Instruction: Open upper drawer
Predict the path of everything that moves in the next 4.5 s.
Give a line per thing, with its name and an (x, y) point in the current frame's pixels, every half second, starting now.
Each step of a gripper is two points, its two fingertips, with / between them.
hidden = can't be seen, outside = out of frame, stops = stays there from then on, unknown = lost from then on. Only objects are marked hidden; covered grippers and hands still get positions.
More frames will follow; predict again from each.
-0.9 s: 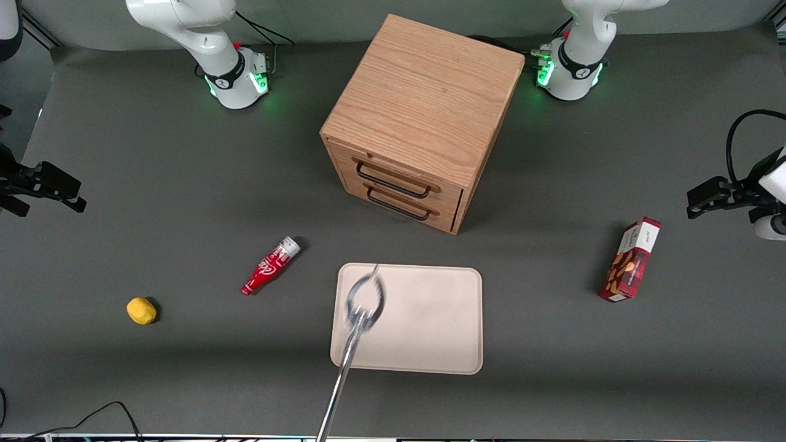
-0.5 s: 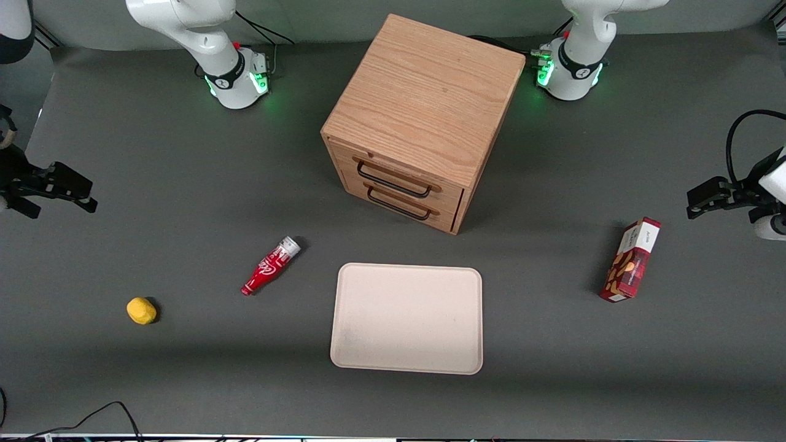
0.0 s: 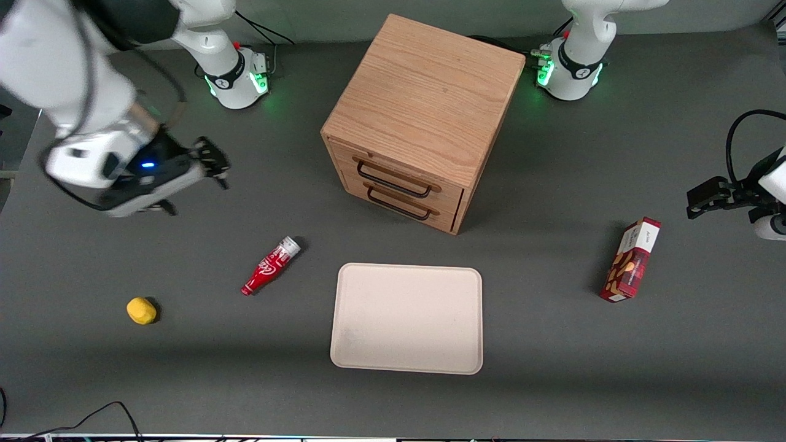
wooden upper drawer with black handle: (413, 133) (413, 133) (413, 133) (413, 133) (407, 144) (395, 170) (381, 201) (374, 216) stops
gripper: (177, 211)/(224, 187) (298, 210)/(327, 176) (354, 211)/(376, 175) (384, 221)/(401, 185) (378, 233)/(392, 196) (356, 269)/(372, 231) (339, 300)/(358, 262) (324, 314)/(345, 275) (254, 315)/(287, 277) (79, 272)/(130, 250)

